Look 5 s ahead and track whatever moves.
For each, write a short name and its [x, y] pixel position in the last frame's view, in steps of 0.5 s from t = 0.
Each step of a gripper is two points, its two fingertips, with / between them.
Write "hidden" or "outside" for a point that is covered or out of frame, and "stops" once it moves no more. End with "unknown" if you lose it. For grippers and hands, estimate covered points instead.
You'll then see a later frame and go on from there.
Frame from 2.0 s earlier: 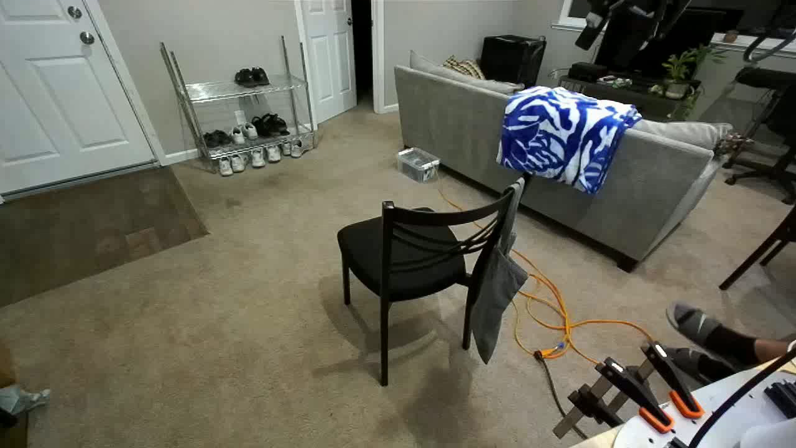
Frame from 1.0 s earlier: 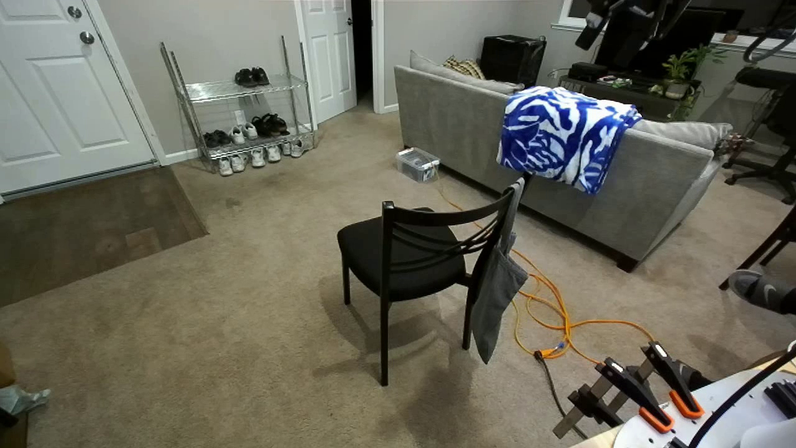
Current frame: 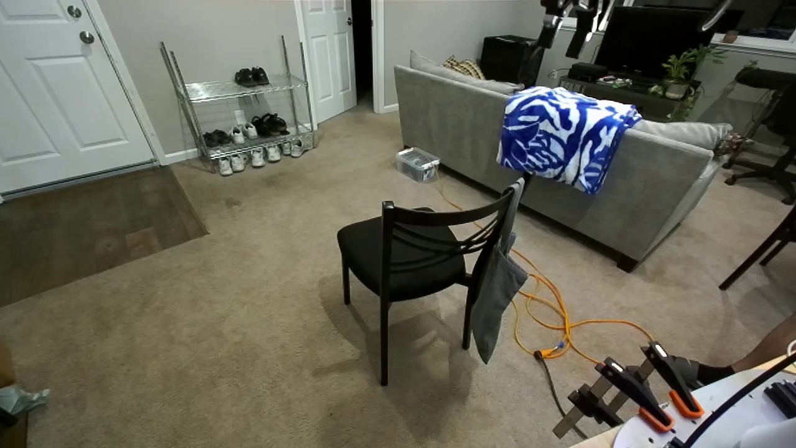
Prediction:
gripper: [572, 58]/[545, 49] [519, 77]/[503, 69] [518, 88]/[516, 80] [518, 88]/[516, 80] [521, 90]/[521, 82] [567, 94]/[590, 87] [576, 100]/[614, 92] [562, 92]/[599, 93] [561, 92]/[598, 92] [551, 118]/[590, 116] [545, 174]/[585, 167]

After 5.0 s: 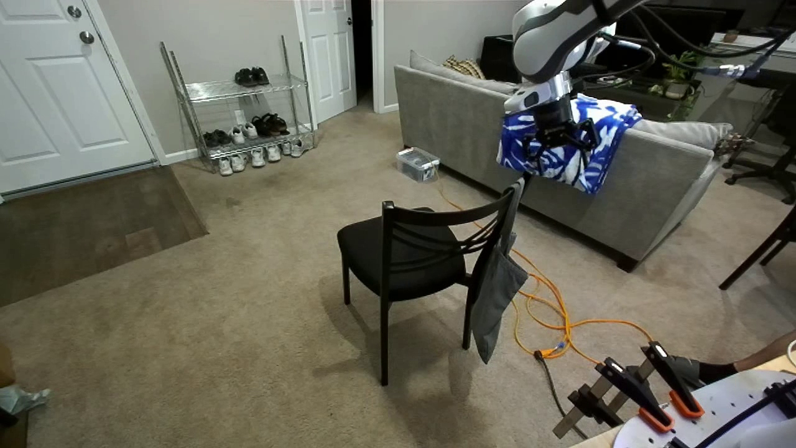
gripper: [545, 174]/[585, 167] [554, 174]/[594, 161] [559, 174]/[600, 159] [559, 174]/[600, 159] [559, 174]/[600, 159] [559, 174]/[600, 159] [559, 174]/[600, 159] [551, 170]/[590, 157] [524, 150]/[560, 142] [517, 151]/[552, 154] [516, 152]/[546, 164]

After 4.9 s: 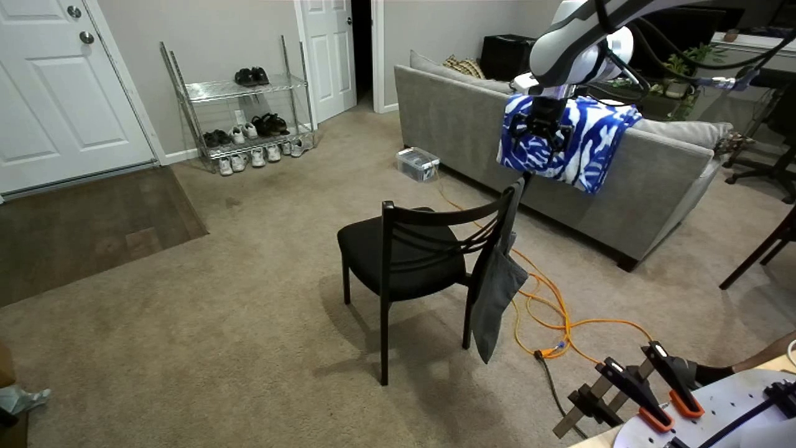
gripper: [517, 153]/[548, 163] [514, 154]/[543, 166] [513, 153]/[542, 166] [505, 164]/[532, 179] [506, 176]/[533, 191] [508, 177]/[535, 192] [507, 183]/[533, 197] [505, 179]/[531, 194] [505, 178]/[526, 191] [501, 174]/[525, 190] [505, 179]/[518, 188]

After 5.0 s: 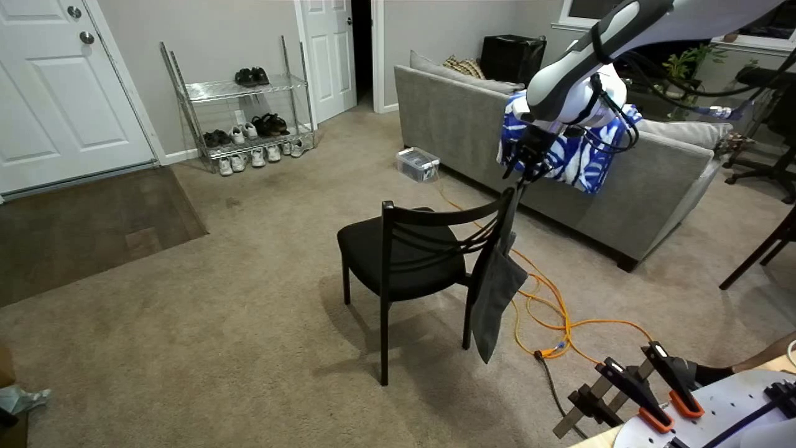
gripper: [505, 179]/[518, 188] [514, 185]/[517, 188] [509, 173]/[518, 183] [506, 160]/[525, 182] [511, 170]/[527, 186] [516, 179]/[522, 185] [519, 183]/[525, 188] [516, 177]/[532, 192] [511, 170]/[532, 189] [513, 176]/[523, 186] [517, 181]/[519, 183]

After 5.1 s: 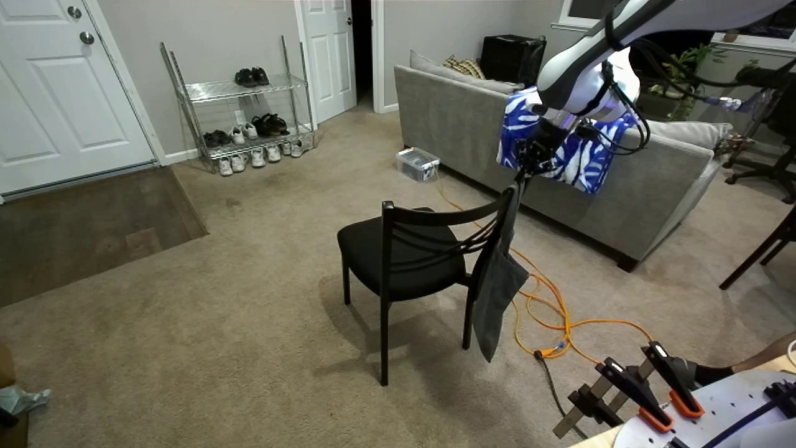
gripper: [517, 181]/[518, 182] [517, 182]/[518, 182] [515, 185]/[516, 185] [512, 181]/[513, 182] [502, 173]/[503, 174] [507, 179]/[508, 180] [515, 180]/[517, 181] [511, 183]/[512, 184] [511, 187]/[512, 188] stops

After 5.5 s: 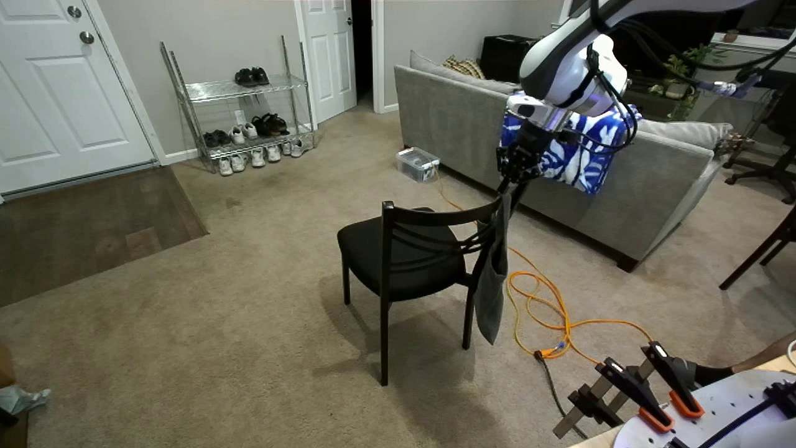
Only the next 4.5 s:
gripper: [501, 192]/[502, 193] [502, 191]/[504, 193] [500, 186]/[515, 197] [504, 178]/[529, 197] [507, 178]/[532, 197] [506, 182]/[531, 200] [508, 189]/[523, 200] [510, 190]/[514, 193] [511, 188]/[513, 190] [514, 175]/[516, 177]

